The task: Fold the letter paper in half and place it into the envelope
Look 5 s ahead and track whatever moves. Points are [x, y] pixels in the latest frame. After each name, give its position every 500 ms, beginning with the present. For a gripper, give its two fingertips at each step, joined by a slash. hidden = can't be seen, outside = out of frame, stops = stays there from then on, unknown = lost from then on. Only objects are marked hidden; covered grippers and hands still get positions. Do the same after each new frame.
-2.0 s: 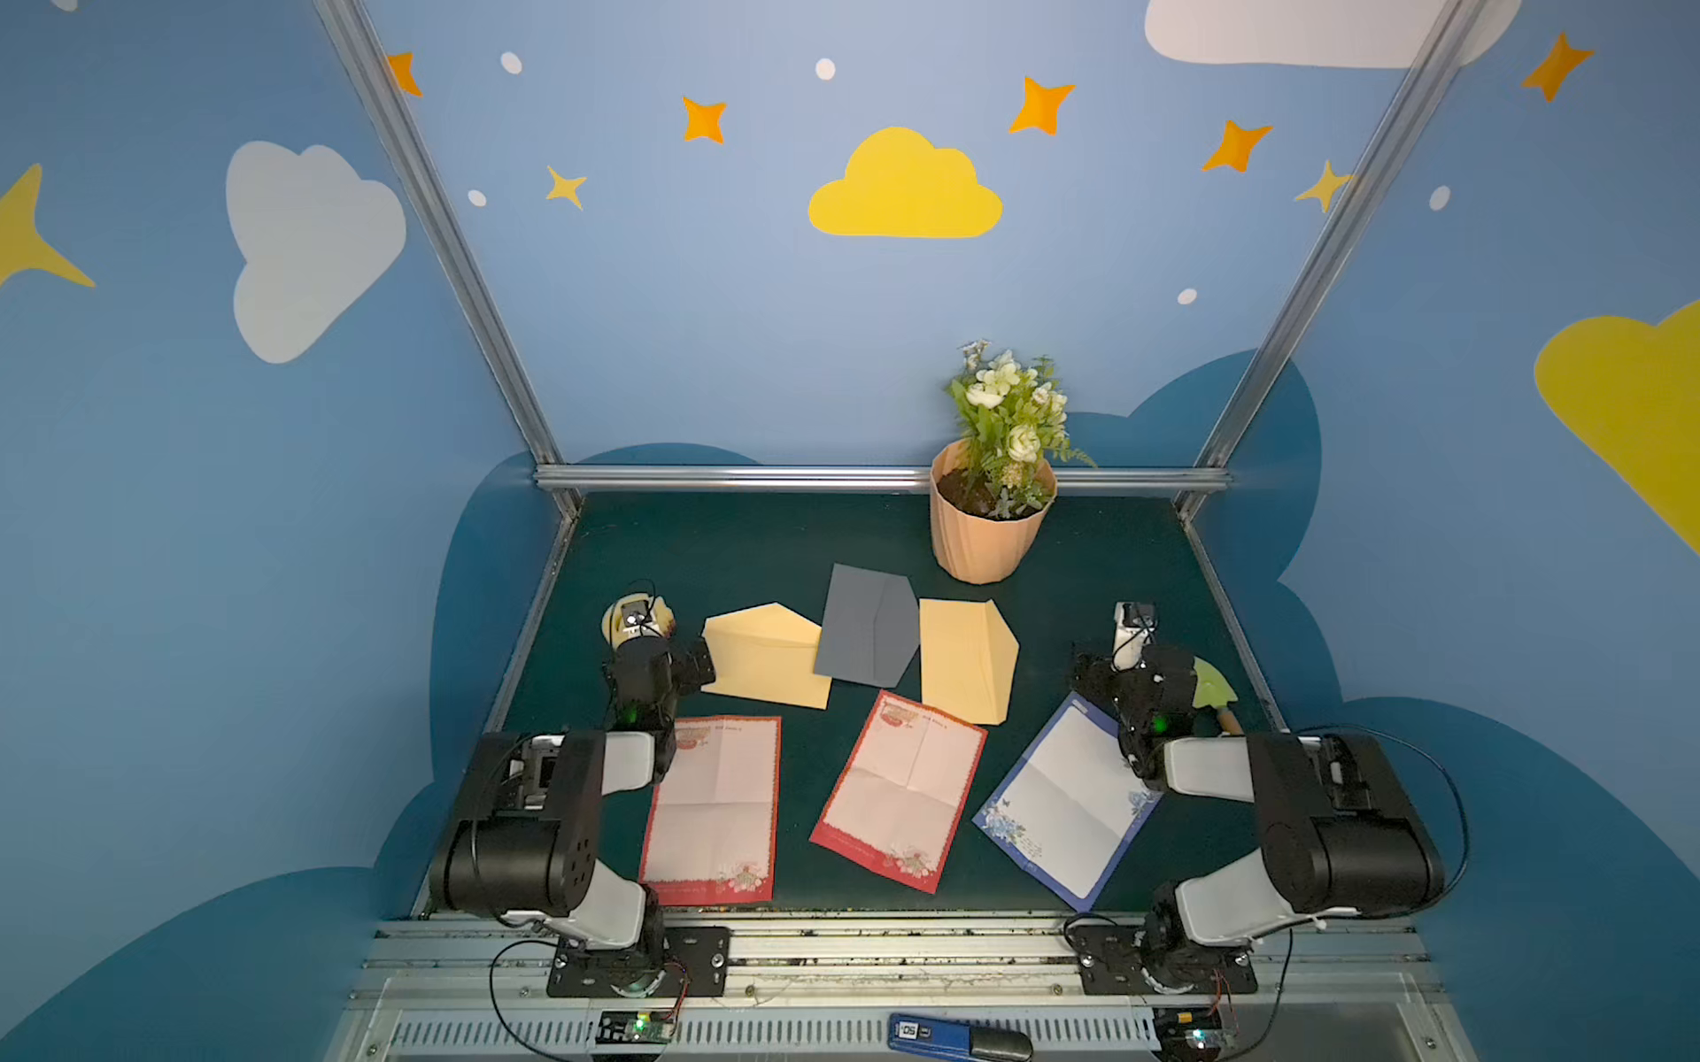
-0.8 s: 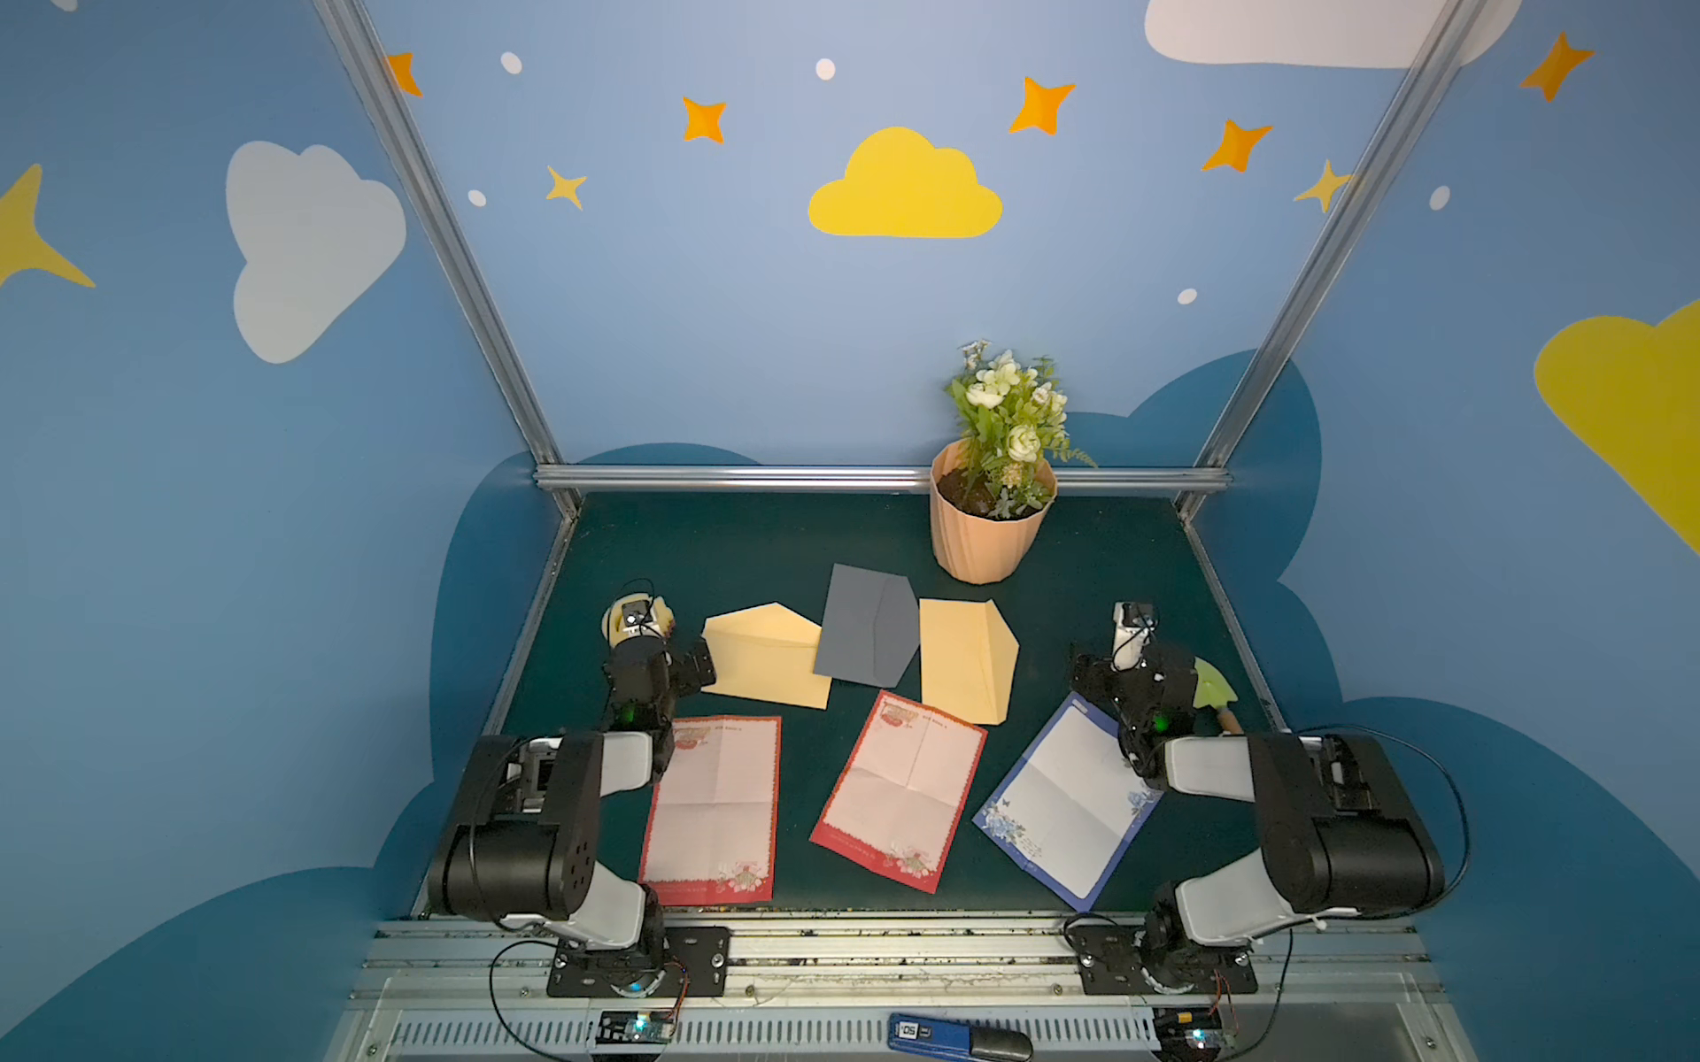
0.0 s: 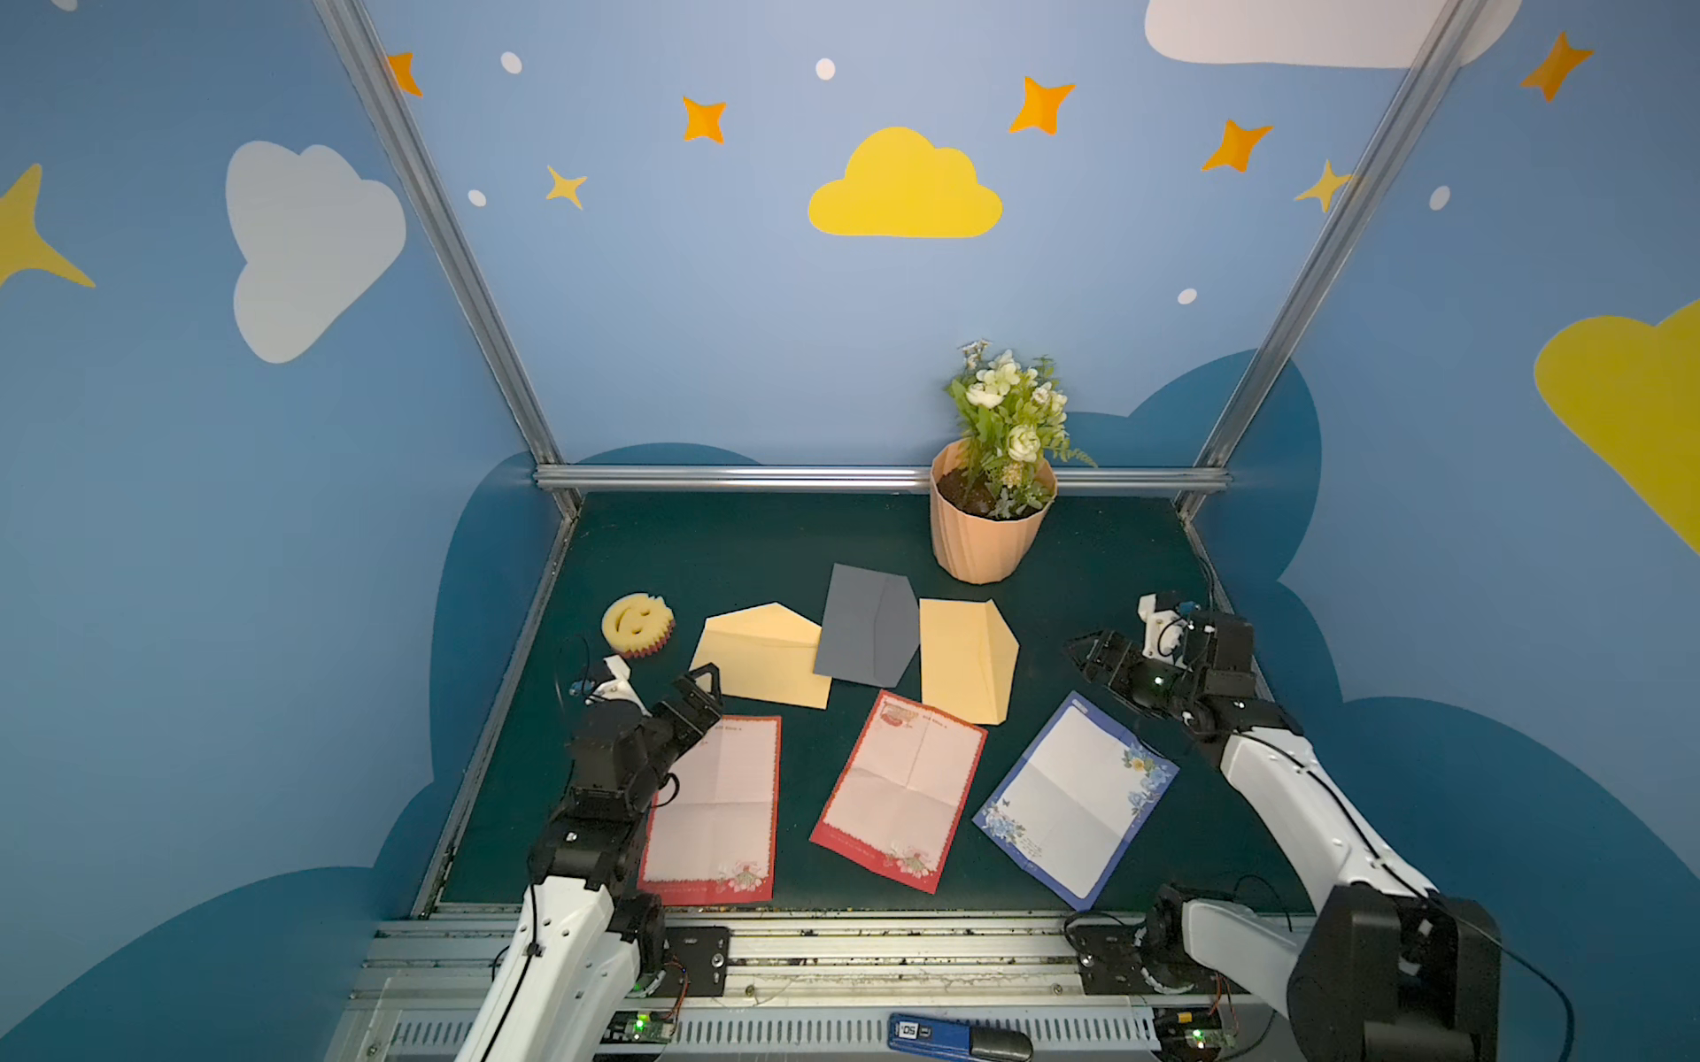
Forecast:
red-bordered letter paper: [900, 789] [900, 789] [900, 789] [903, 791] [882, 781] [871, 759] stops
robot's left gripper: [671, 706]/[713, 668] [781, 807]/[819, 775] [809, 832]/[847, 803] [838, 842]/[857, 829] [796, 794]/[797, 793] [787, 747]/[788, 747] [789, 727]/[790, 726] [751, 740]/[799, 714] [750, 833]/[786, 793] [777, 825]/[799, 791] [787, 810]/[800, 788]
robot's right gripper: [1065, 644]/[1100, 669] [967, 727]/[1008, 734] [929, 755]/[969, 758] [929, 758]/[970, 763] [931, 755]/[972, 759] [923, 743]/[962, 743] [901, 736]/[938, 734] stops

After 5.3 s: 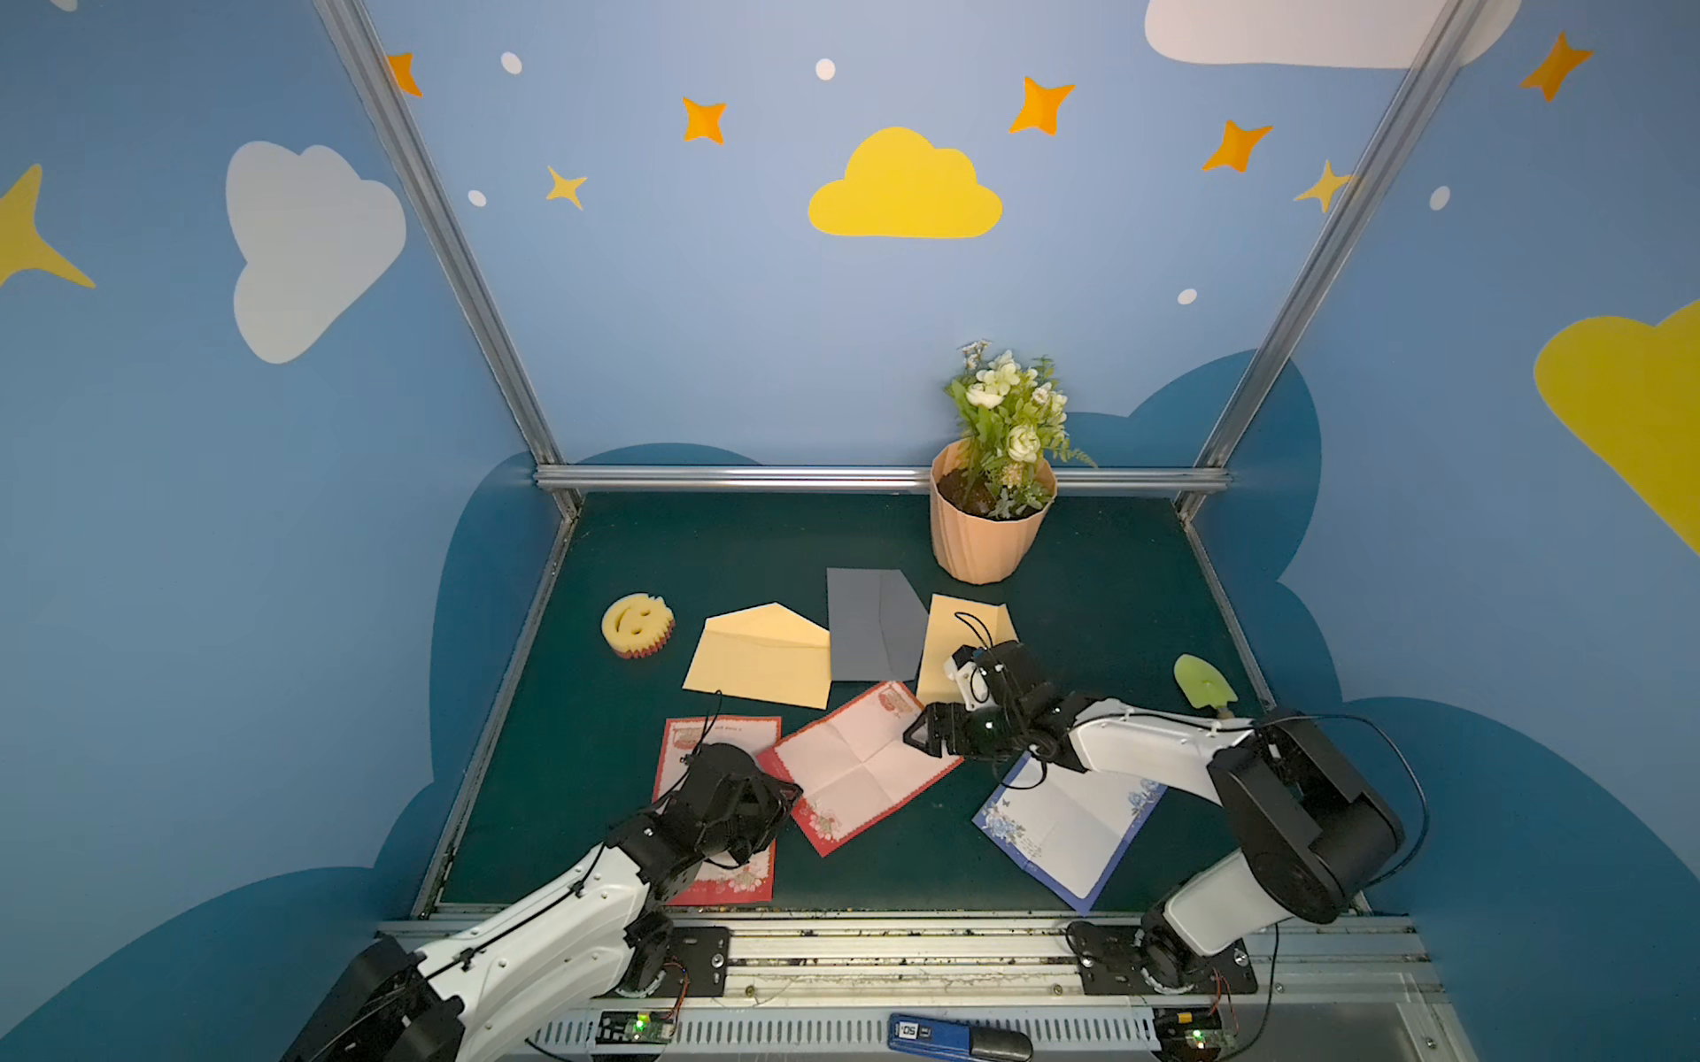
red-bordered letter paper: [861, 765] [866, 762] [821, 735] [867, 700] [914, 664] [936, 663] [901, 737] [900, 743] [899, 745] [895, 743] [879, 732]
robot's left gripper: [790, 808]/[800, 791] [799, 801]/[809, 787] [781, 744]/[782, 743] [825, 690]/[826, 689] [915, 567]/[915, 567] [882, 644]/[882, 644] [852, 719]/[853, 719] [833, 740]/[833, 739] [824, 748]/[825, 747] [828, 742]/[829, 742] [831, 735]/[832, 735]
robot's right gripper: [907, 737]/[947, 743] [910, 738]/[951, 743] [940, 708]/[980, 714] [965, 700]/[1000, 710] [1027, 659]/[1062, 676] [1042, 659]/[1074, 679] [1007, 681]/[1039, 699] [974, 720]/[1008, 734] [948, 740]/[983, 750] [930, 727]/[963, 734] [876, 718]/[908, 716]

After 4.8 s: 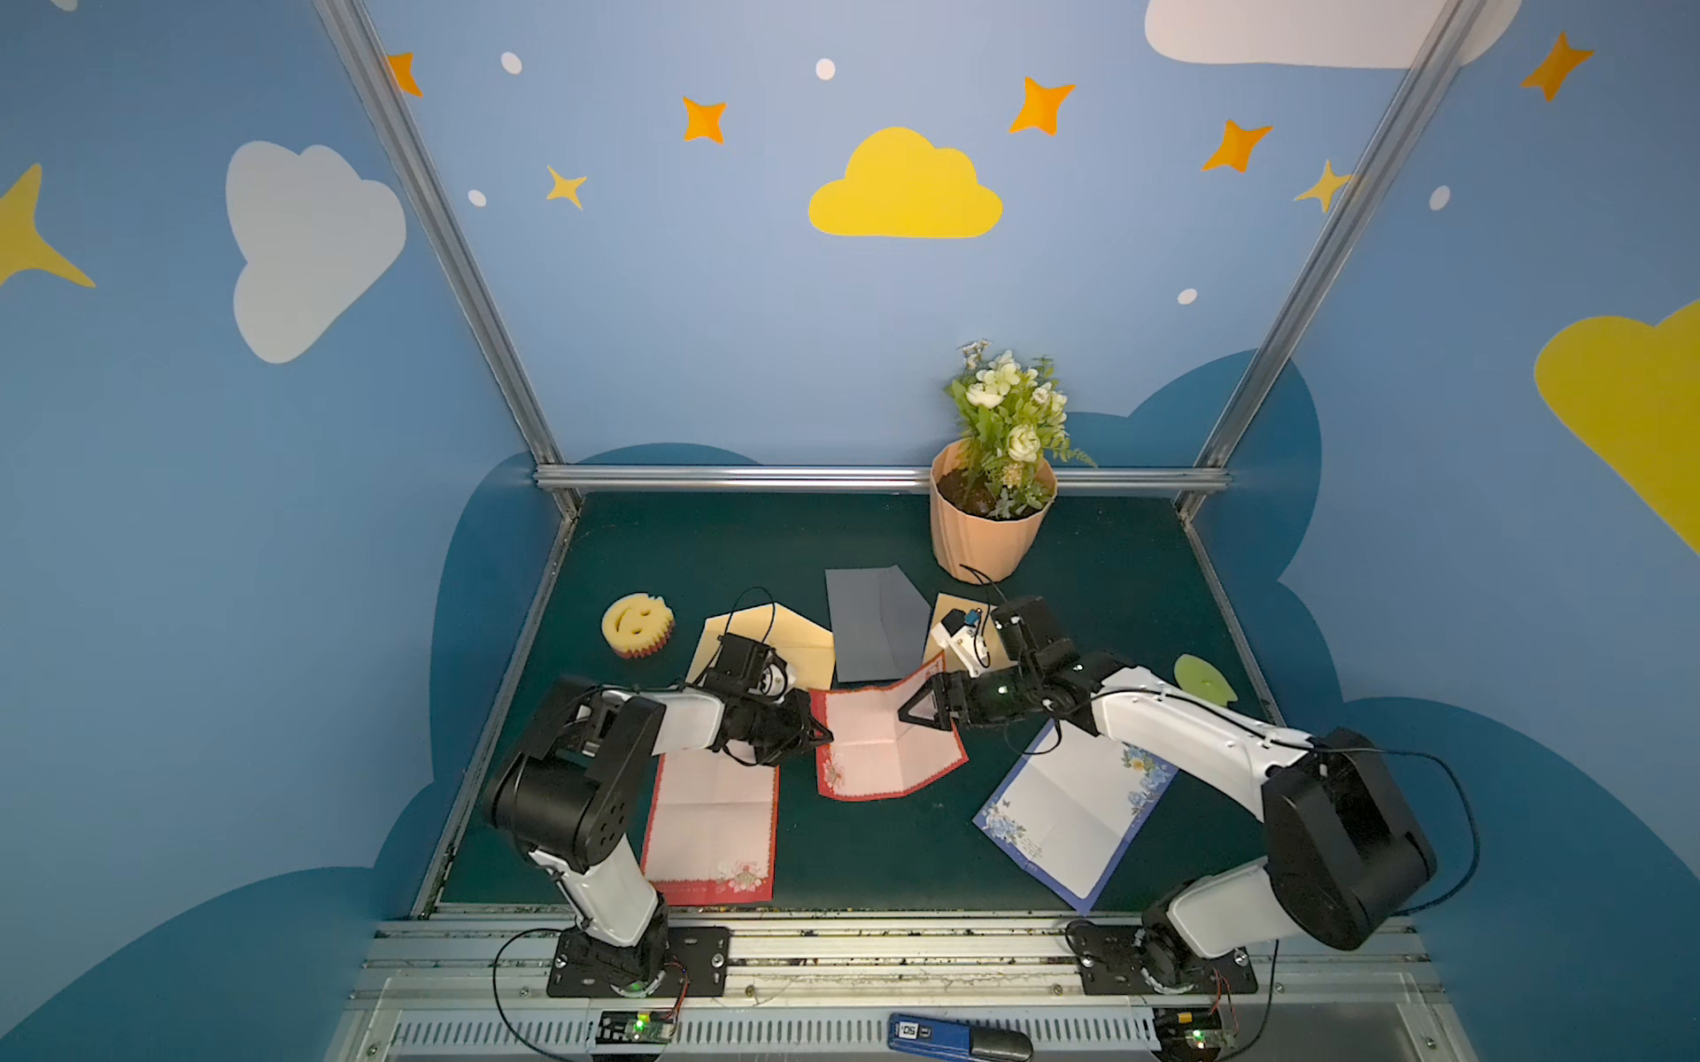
red-bordered letter paper: [890, 738] [863, 722] stops
robot's left gripper: [830, 739]/[831, 738] [829, 731]/[849, 714] [806, 712]/[845, 676] [745, 707]/[780, 663] [756, 710]/[789, 672] [807, 715]/[847, 687] [836, 756]/[881, 731] stops
robot's right gripper: [901, 716]/[933, 717] [845, 726]/[877, 724] [838, 720]/[869, 720] [834, 714]/[865, 715] [840, 723]/[871, 727] [881, 689]/[905, 694] [903, 718]/[925, 724] [907, 719]/[929, 724] [900, 697]/[920, 702] [891, 696]/[905, 700] [887, 691]/[892, 693]

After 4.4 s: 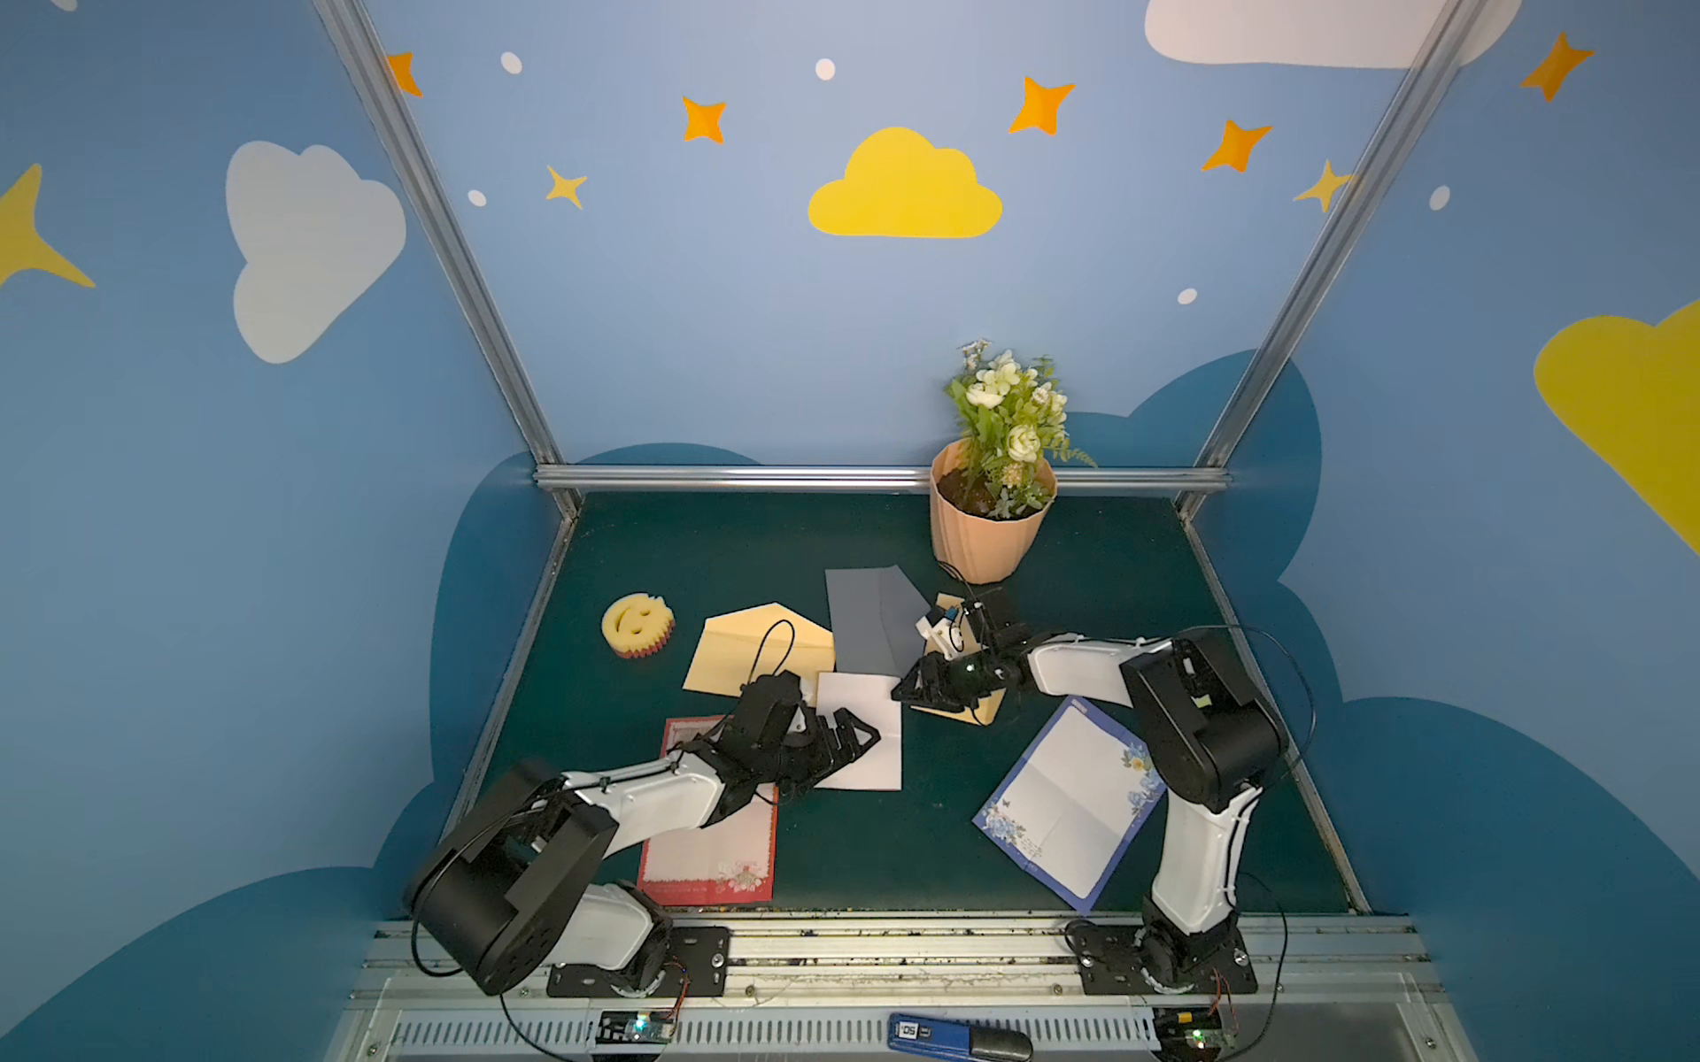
red-bordered letter paper: [858, 730] [858, 724] [858, 718] [891, 712] [908, 743] [909, 743] [911, 743] [911, 743] [909, 741] [904, 735] [900, 730]
robot's left gripper: [831, 765]/[875, 738] [832, 764]/[875, 737] [821, 756]/[866, 728] [815, 725]/[863, 699] [834, 723]/[881, 698] [844, 733]/[889, 707] [850, 802]/[896, 773] [874, 808]/[914, 781] [878, 791]/[898, 775] [845, 759]/[863, 745] [829, 729]/[858, 711]
robot's right gripper: [892, 696]/[907, 701] [886, 692]/[895, 695] [890, 684]/[891, 684] [931, 675]/[932, 675] [950, 729]/[974, 741] [974, 688]/[998, 693] [959, 720]/[978, 721] [959, 723]/[979, 723] [947, 725]/[963, 724] [938, 756]/[959, 757] [949, 743]/[974, 746]

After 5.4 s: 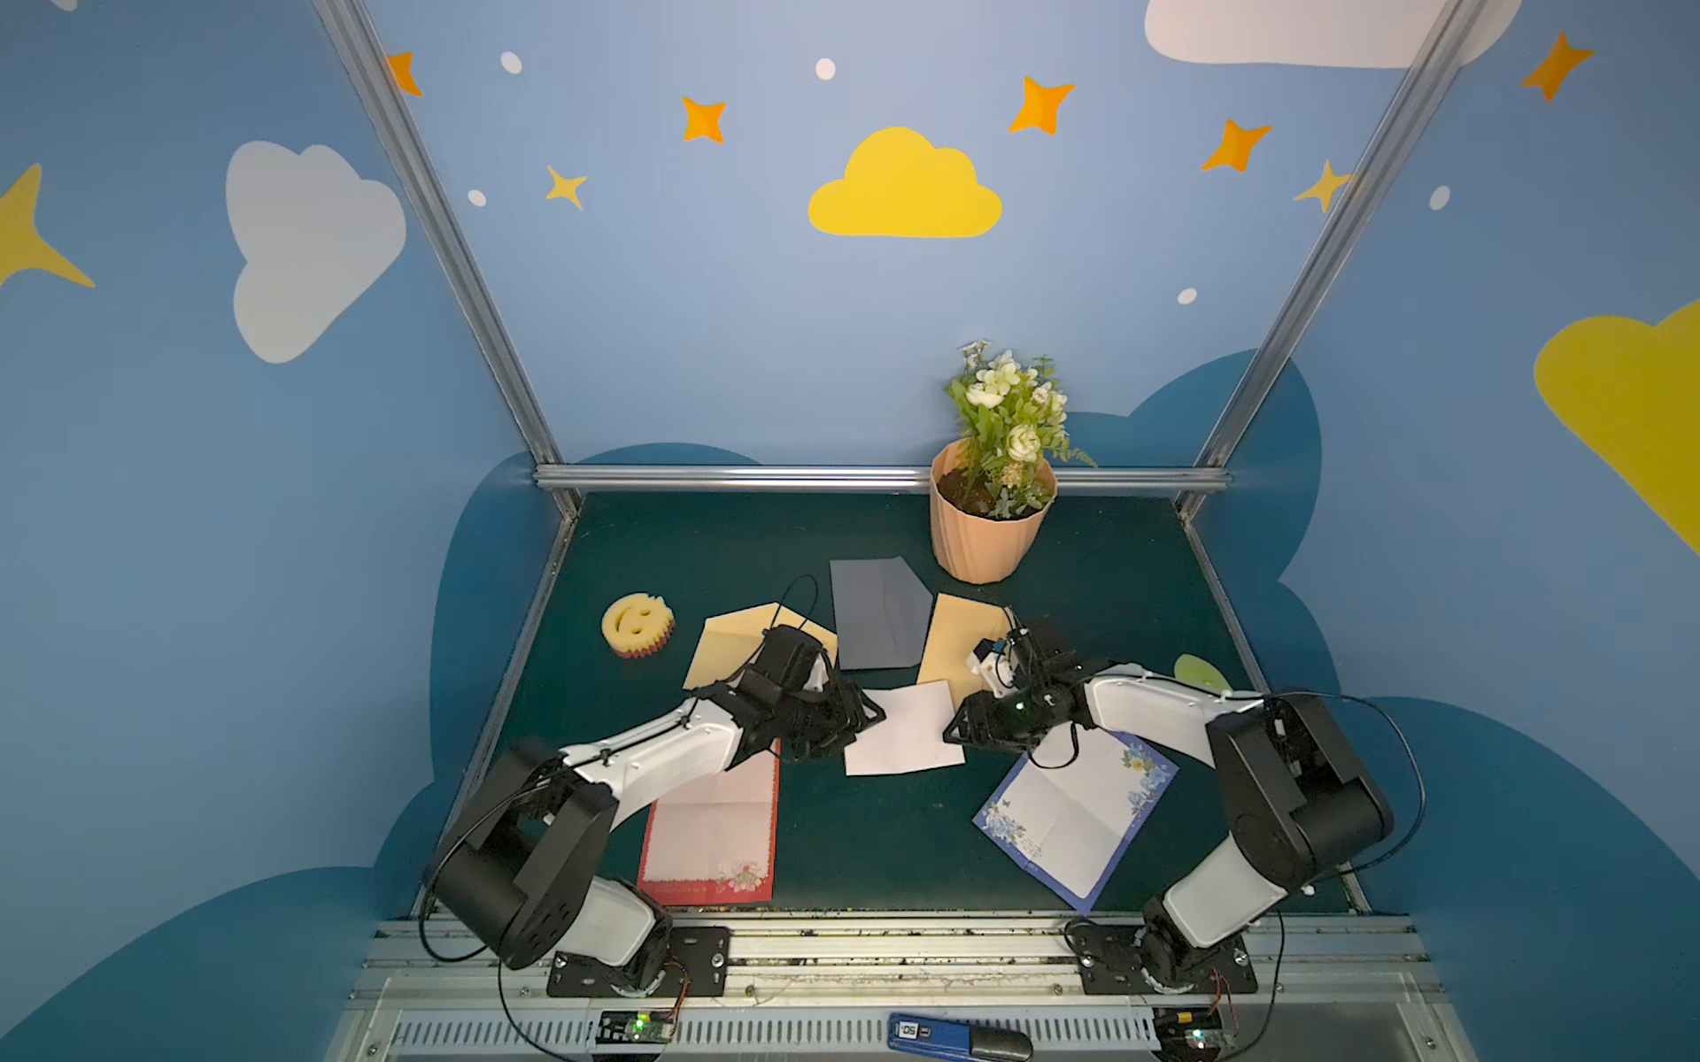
red-bordered letter paper: [900, 730] [900, 727] [893, 725] [886, 723] [880, 722] [869, 724] stops
robot's left gripper: [854, 734]/[882, 715] [854, 759]/[881, 739] [856, 757]/[882, 736] [838, 732]/[868, 705] [820, 737]/[855, 704] [824, 728]/[857, 687] [809, 732]/[831, 685] [788, 716]/[811, 669] [810, 712]/[837, 668] [830, 730]/[861, 687] [832, 737]/[863, 695]
robot's right gripper: [945, 739]/[969, 743] [937, 733]/[959, 737] [904, 721]/[925, 723] [893, 722]/[916, 723] [887, 705]/[909, 706] [869, 709]/[891, 710] [850, 709]/[871, 713] [852, 727]/[871, 732] [868, 732]/[875, 734] [870, 731]/[880, 734] [890, 717]/[905, 723]

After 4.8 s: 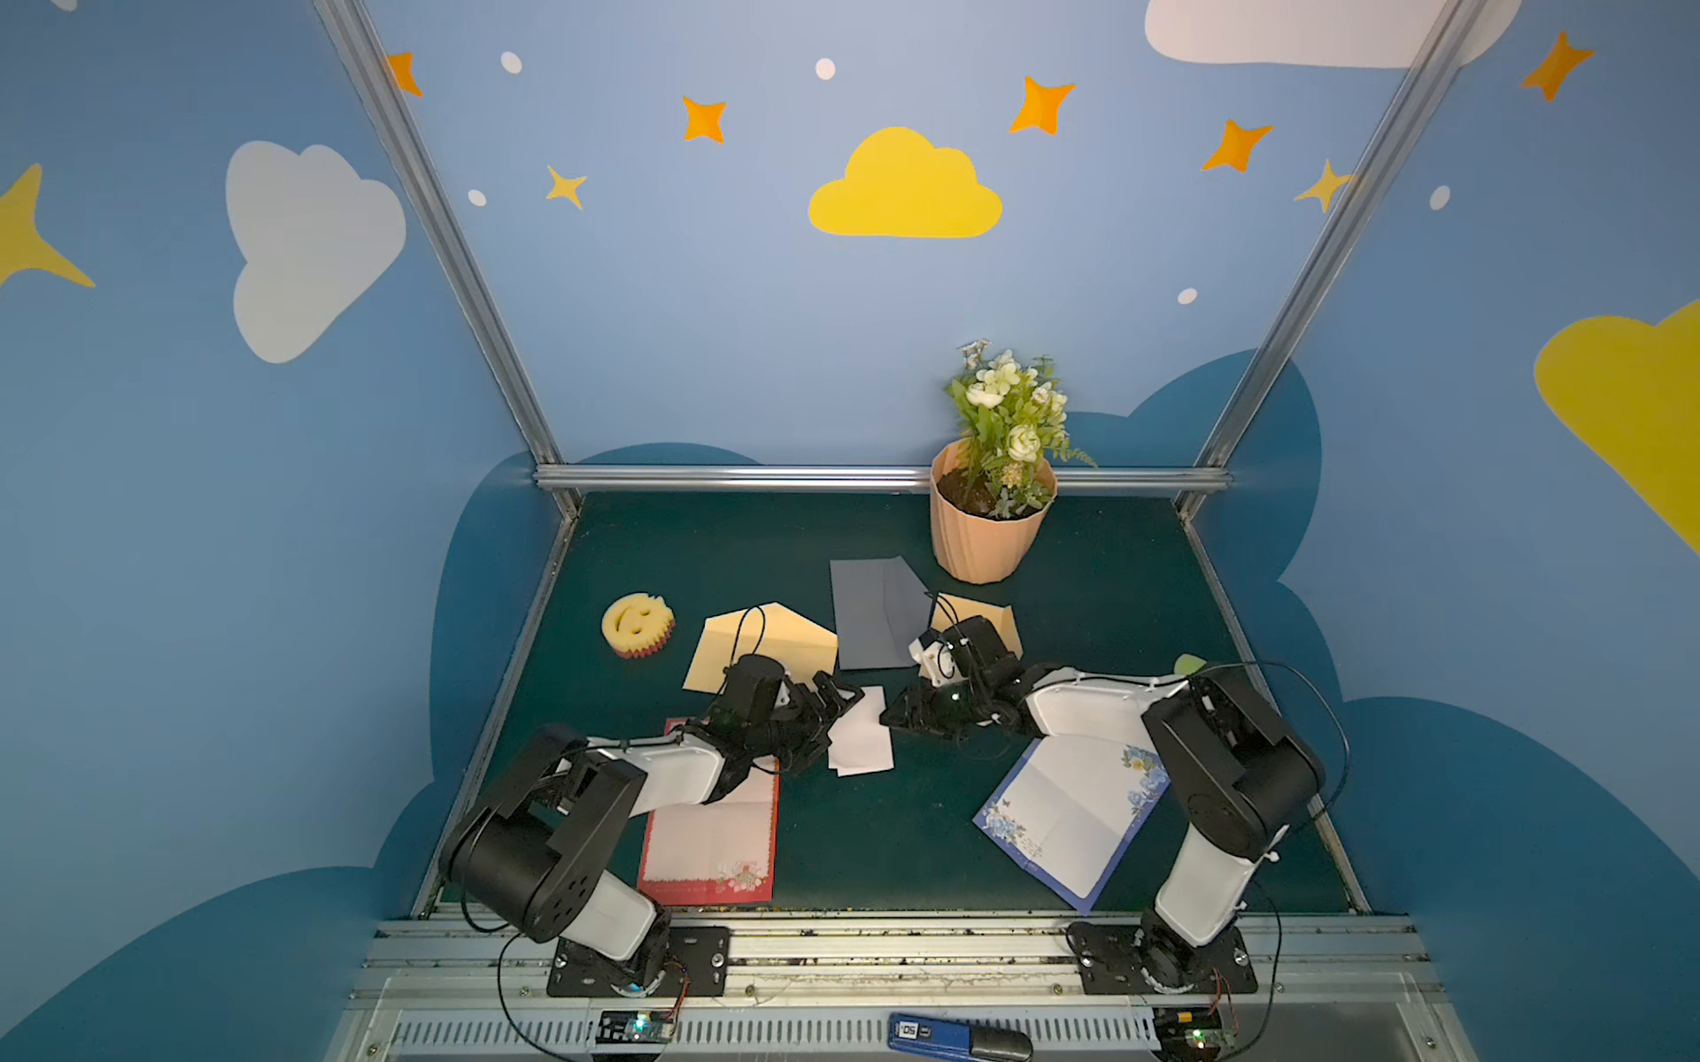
red-bordered letter paper: [858, 730] [858, 729] [858, 727] [904, 694] [918, 703] [911, 726] [895, 726] [886, 726] [882, 712] [881, 699] [892, 651]
robot's left gripper: [829, 739]/[861, 696] [832, 738]/[863, 695] [832, 738]/[862, 695] [843, 674]/[882, 654] [824, 642]/[867, 667] [843, 648]/[864, 679] [856, 667]/[871, 699] [864, 674]/[874, 706] [873, 687]/[875, 699] [881, 673]/[881, 674] [875, 624]/[875, 624]
robot's right gripper: [881, 721]/[896, 726] [886, 722]/[900, 728] [871, 728]/[877, 731] [909, 694]/[909, 694] [949, 709]/[950, 709] [926, 716]/[926, 715] [909, 713]/[909, 712] [898, 715]/[898, 715] [893, 700]/[893, 700] [912, 685]/[928, 666] [978, 634]/[1026, 624]

